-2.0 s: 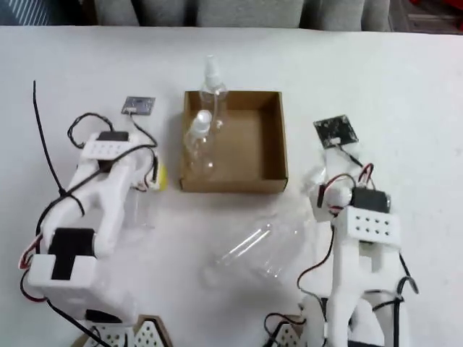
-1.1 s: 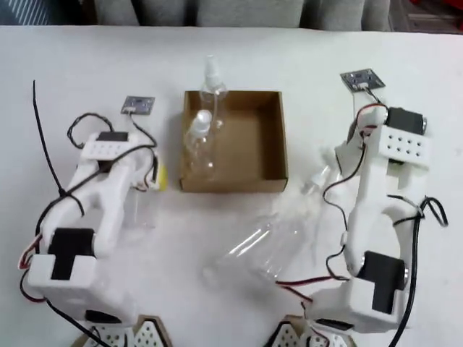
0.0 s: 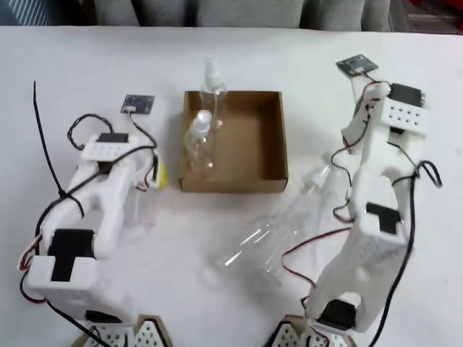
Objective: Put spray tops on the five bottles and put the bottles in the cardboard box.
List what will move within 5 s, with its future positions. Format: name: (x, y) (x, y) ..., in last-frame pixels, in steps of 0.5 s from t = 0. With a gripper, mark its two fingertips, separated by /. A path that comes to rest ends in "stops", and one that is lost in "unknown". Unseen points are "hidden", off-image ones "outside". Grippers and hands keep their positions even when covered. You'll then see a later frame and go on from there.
right gripper: (345, 153)/(372, 159) (334, 156)/(353, 160) (332, 156)/(346, 159) (351, 167)/(363, 171) (382, 186)/(392, 193) (400, 199)/(409, 208) (400, 203)/(409, 212) (400, 207)/(409, 216) stops

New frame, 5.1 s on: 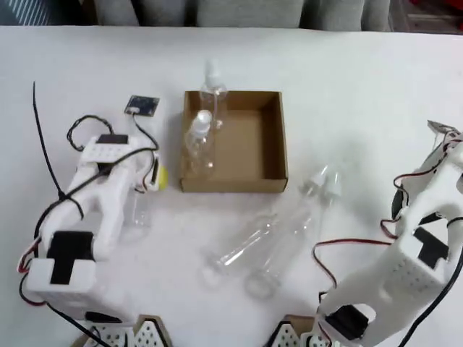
clear plastic bottle: (140, 198) (133, 184) (126, 176) (160, 176) (191, 180) (196, 185) stops
white spray top: hidden hidden (306, 143) (267, 109) (241, 95) (230, 109) (211, 112) (200, 114) (196, 122) (203, 116) (218, 101)
left gripper: (124, 179)/(163, 179) (117, 171)/(159, 173) (108, 160)/(155, 165) (143, 160)/(191, 170) (177, 166)/(224, 176) (185, 171)/(228, 183) stops
right gripper: (398, 207)/(407, 216) (373, 189)/(388, 196) (307, 155)/(331, 152) (248, 110)/(281, 97) (216, 96)/(258, 79) (207, 111)/(247, 97) (190, 114)/(225, 100) (180, 114)/(213, 101) (177, 123)/(208, 111) (185, 118)/(216, 106) (199, 101)/(233, 89)

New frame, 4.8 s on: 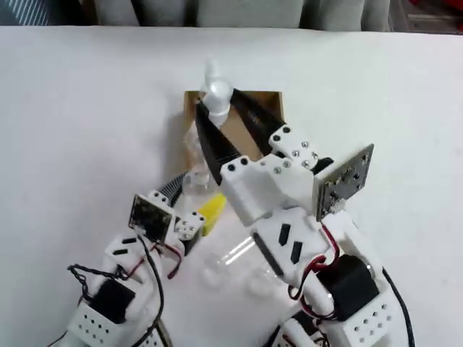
white spray top: (218, 101) (219, 100) (210, 111) (201, 122) (196, 136) (196, 149) (198, 154) (202, 156) stops
right gripper: (199, 101)/(232, 90) (200, 100)/(234, 89) (192, 112)/(223, 100) (183, 123)/(213, 111) (180, 138)/(206, 126) (181, 151)/(205, 139) (183, 158)/(208, 143) (188, 164)/(224, 140) (211, 158)/(243, 136) (233, 136)/(242, 132) (221, 128)/(229, 126)

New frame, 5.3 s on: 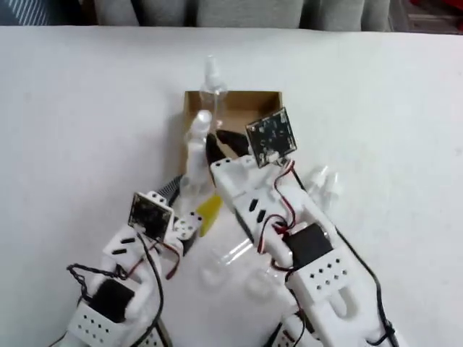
clear plastic bottle: (196, 190) (192, 187) (184, 170) (178, 161) (185, 151) (200, 137) (199, 139) (197, 142) (196, 145) (196, 149) (196, 153)
white spray top: (197, 159) (191, 158) (174, 148) (162, 145) (172, 130) (195, 106) (195, 109) (195, 113) (195, 116) (195, 121) (195, 127)
clear bottle with spray top: (200, 145) (200, 145) (200, 145) (200, 145) (200, 145) (200, 145) (200, 141) (199, 137) (198, 134) stops
left gripper: (184, 173)/(224, 187) (177, 172)/(219, 183) (162, 154)/(212, 161) (151, 146)/(207, 149) (162, 135)/(213, 139) (185, 119)/(228, 126) (185, 121)/(226, 129) (184, 124)/(224, 132) (184, 127)/(221, 134) (184, 130)/(221, 138) (184, 133)/(221, 141)
right gripper: (211, 134)/(218, 132) (262, 155)/(269, 153) (302, 185)/(312, 183) (323, 201)/(333, 200) (326, 205)/(336, 204) stops

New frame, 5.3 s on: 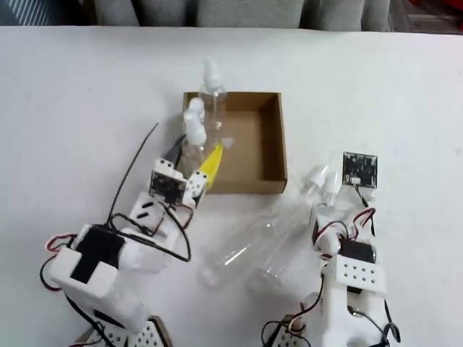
white spray top: (195, 130) (196, 132) (197, 132) (197, 132) (197, 135) (196, 139) (196, 143) (191, 145) (191, 148) (190, 145) (190, 144)
left gripper: (184, 135)/(221, 143) (185, 137)/(221, 147) (185, 139)/(221, 149) (185, 139)/(221, 149) (185, 141)/(222, 151) (185, 143)/(224, 154) (184, 145)/(226, 157) (181, 149)/(224, 161) (180, 158)/(219, 171) (178, 165)/(217, 179) (171, 179)/(211, 194)

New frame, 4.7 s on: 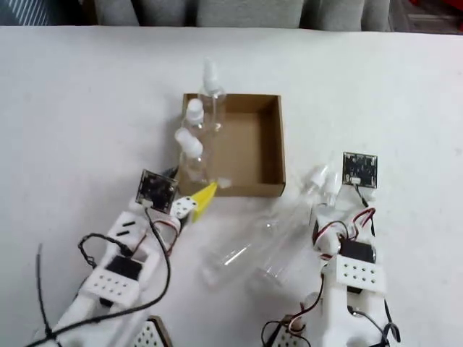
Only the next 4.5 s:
white spray top: (312, 185) (312, 185) (312, 185) (312, 185) (312, 185) (312, 185) (312, 185) (311, 183) (310, 173) hidden
left gripper: (177, 168)/(216, 182) (167, 187)/(207, 202) (119, 199)/(166, 202) (112, 207)/(153, 210) (119, 213)/(133, 216) stops
right gripper: (326, 205)/(336, 204) (326, 205)/(336, 204) (339, 206)/(349, 207) (354, 196)/(366, 198) (333, 176)/(349, 177) (312, 176)/(335, 178) (308, 179)/(329, 181) (309, 176)/(323, 178) (288, 171)/(303, 169) (197, 211)/(210, 201)

